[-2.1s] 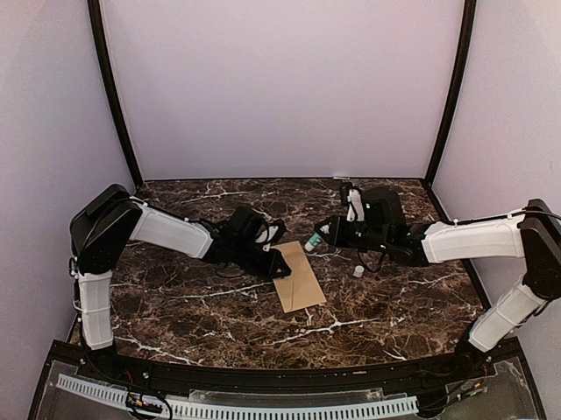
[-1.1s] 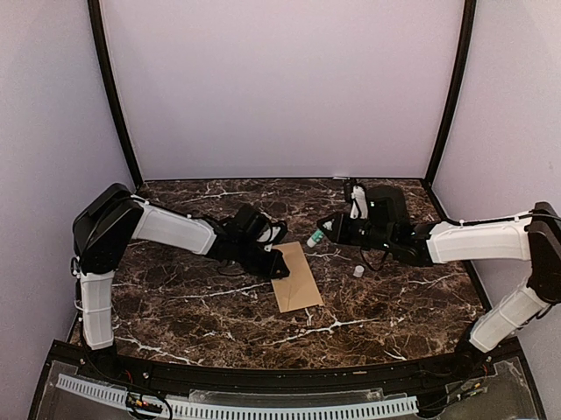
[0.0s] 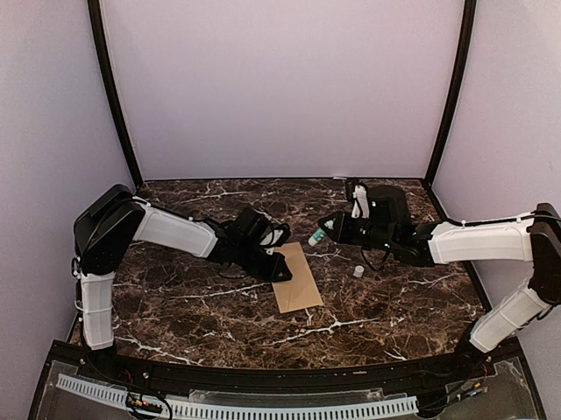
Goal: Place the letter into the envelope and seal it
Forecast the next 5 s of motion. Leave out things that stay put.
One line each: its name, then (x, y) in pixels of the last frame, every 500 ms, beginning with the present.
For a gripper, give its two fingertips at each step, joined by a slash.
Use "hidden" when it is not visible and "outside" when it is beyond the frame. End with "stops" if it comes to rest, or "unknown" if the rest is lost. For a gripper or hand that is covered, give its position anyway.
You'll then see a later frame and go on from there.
green and white glue stick: (321, 233) (323, 231) (323, 231) (323, 231) (324, 231) (326, 230) (327, 230) (327, 231) (328, 232) (322, 208) (313, 177)
robot's left gripper: (286, 278)/(290, 278) (288, 276)/(291, 277) (290, 271)/(293, 272) (291, 280)/(295, 281) (293, 283)/(295, 284) (290, 279)/(293, 279) (293, 259)/(296, 260) (290, 271)/(293, 272) (291, 272)/(294, 273) (277, 229)/(294, 236) (264, 181)/(282, 191)
robot's right gripper: (321, 222)/(327, 223) (322, 223)/(328, 224) (324, 219)/(330, 221) (324, 220)/(330, 221) (324, 220)/(330, 222) (324, 219)/(330, 221) (327, 219)/(333, 220) (327, 219)/(333, 220) (328, 221)/(334, 222) (336, 204)/(342, 206) (317, 166)/(320, 167)

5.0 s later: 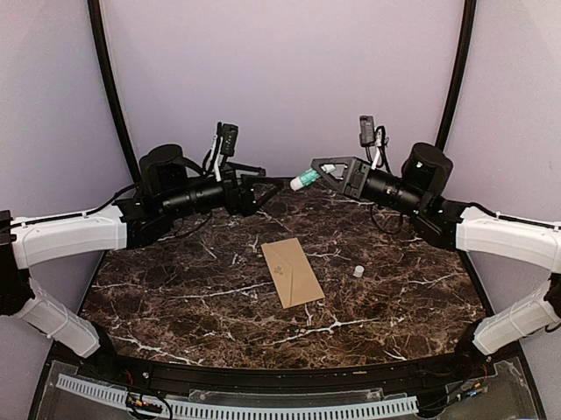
brown paper envelope: (293, 272) (293, 272) (293, 272) (293, 272) (293, 272) (293, 272) (289, 272) (283, 269) stops
green and white glue stick: (312, 175) (303, 172) (299, 169) (315, 182) (344, 205) (348, 211) (346, 214) (327, 228) (309, 234) (307, 234) (305, 239)
robot's left gripper: (265, 173)/(282, 184) (272, 167)/(280, 175) (284, 180)/(286, 185) (236, 188)/(253, 184) (255, 263)/(286, 260) (263, 277)/(298, 281) (258, 278)/(281, 283) (248, 275)/(259, 275) (249, 269)/(275, 272) (256, 260)/(281, 270) (260, 266)/(269, 271)
robot's right gripper: (312, 164)/(315, 165) (301, 158)/(302, 158) (299, 156)/(300, 156) (333, 167)/(338, 168) (345, 193)/(351, 195) (349, 199)/(355, 200) (346, 203)/(352, 204) (324, 219)/(330, 219) (305, 225)/(311, 225) stops

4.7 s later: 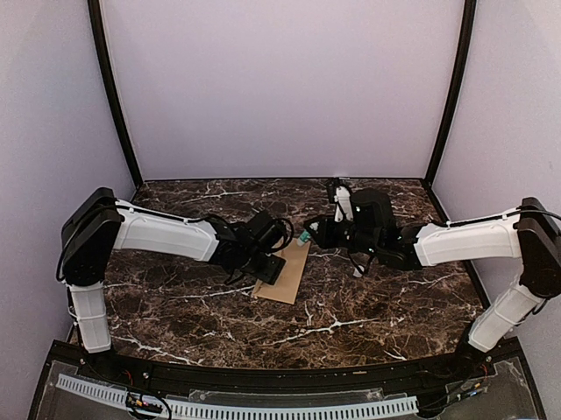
brown paper envelope: (282, 269) (279, 269) (282, 272) (286, 274) (286, 275) (286, 275) (286, 275) (285, 278) (284, 280) (284, 280) (286, 276)
green and white glue stick: (307, 234) (303, 243) (296, 247) (292, 252) (292, 255) (292, 255) (292, 255) (289, 260) (286, 266) stops
robot's left gripper: (257, 260)/(278, 271) (262, 268)/(263, 269) stops
robot's right gripper: (305, 224)/(312, 223) (302, 228)/(308, 228) (294, 237)/(300, 236) (291, 240)/(297, 239) (291, 244)/(297, 244) (290, 242)/(296, 242) (290, 245)/(296, 245) (286, 250)/(293, 249) (282, 257)/(289, 256) (278, 262)/(284, 261) (287, 258)/(293, 257)

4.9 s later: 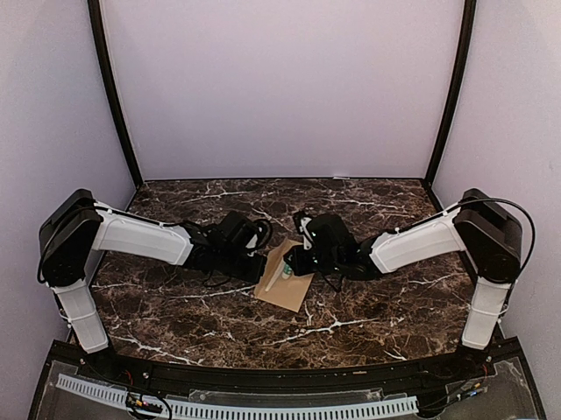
green and white glue stick: (288, 267) (290, 263) (291, 258) (290, 259) (286, 266) (283, 271) (282, 271) (288, 265) (291, 256) stops
robot's right gripper: (285, 258)/(292, 257) (286, 253)/(293, 252) (289, 248)/(295, 247) (287, 249)/(294, 248) (281, 259)/(287, 257) (276, 263)/(283, 261) (278, 262)/(284, 260) (287, 253)/(293, 251) (290, 244)/(297, 243) stops

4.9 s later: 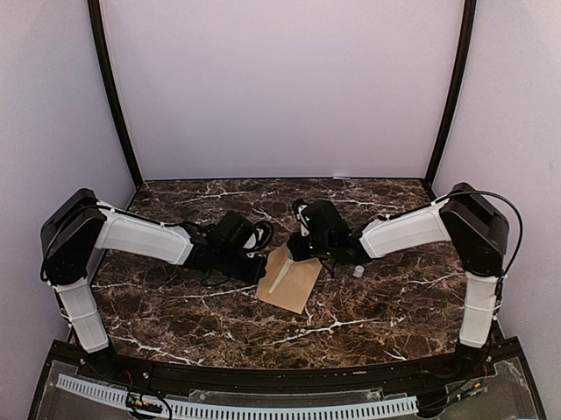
brown paper envelope: (289, 278) (290, 278) (291, 278) (291, 278) (291, 280) (291, 283) (291, 283) (284, 267) stops
green and white glue stick: (292, 254) (293, 251) (294, 248) (297, 253) (299, 257) (300, 262) (293, 269) (296, 245) (300, 245) (296, 250) (291, 255)
robot's left gripper: (264, 274)/(264, 274) (264, 274)/(264, 275) (263, 276)/(264, 276) (263, 276)/(264, 276) (263, 276)/(264, 276) (261, 278)/(262, 278) (261, 278)/(262, 278) (257, 258)/(265, 261) (264, 230)/(276, 235) (268, 262)/(281, 269) (261, 273)/(274, 280)
robot's right gripper: (289, 243)/(296, 242) (291, 241)/(298, 240) (292, 237)/(299, 236) (296, 243)/(302, 242) (295, 247)/(302, 246) (296, 253)/(302, 252) (289, 259)/(295, 258) (293, 232)/(299, 231) (298, 233)/(305, 232) (300, 237)/(306, 236) (287, 241)/(294, 240)

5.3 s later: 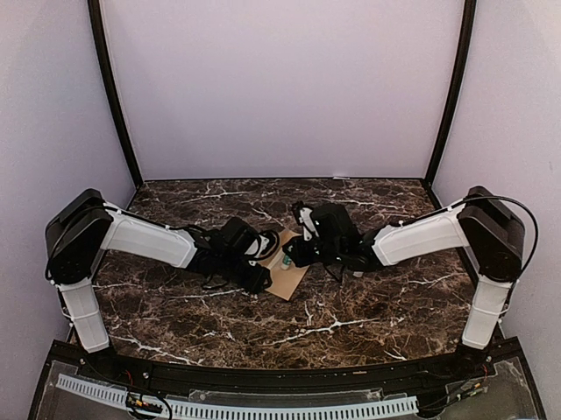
green and white glue stick: (288, 258) (283, 256) (280, 258) (284, 256) (287, 250) (287, 245) (285, 241) (285, 239) (284, 239) (282, 247) (281, 241)
robot's right gripper: (284, 248)/(290, 247) (277, 244)/(284, 243) (278, 250)/(284, 248) (282, 246)/(288, 244) (286, 239)/(292, 238) (287, 234)/(294, 233) (285, 230)/(291, 229) (282, 230)/(288, 229) (279, 235)/(285, 234) (278, 241)/(283, 240) (277, 241)/(282, 240)

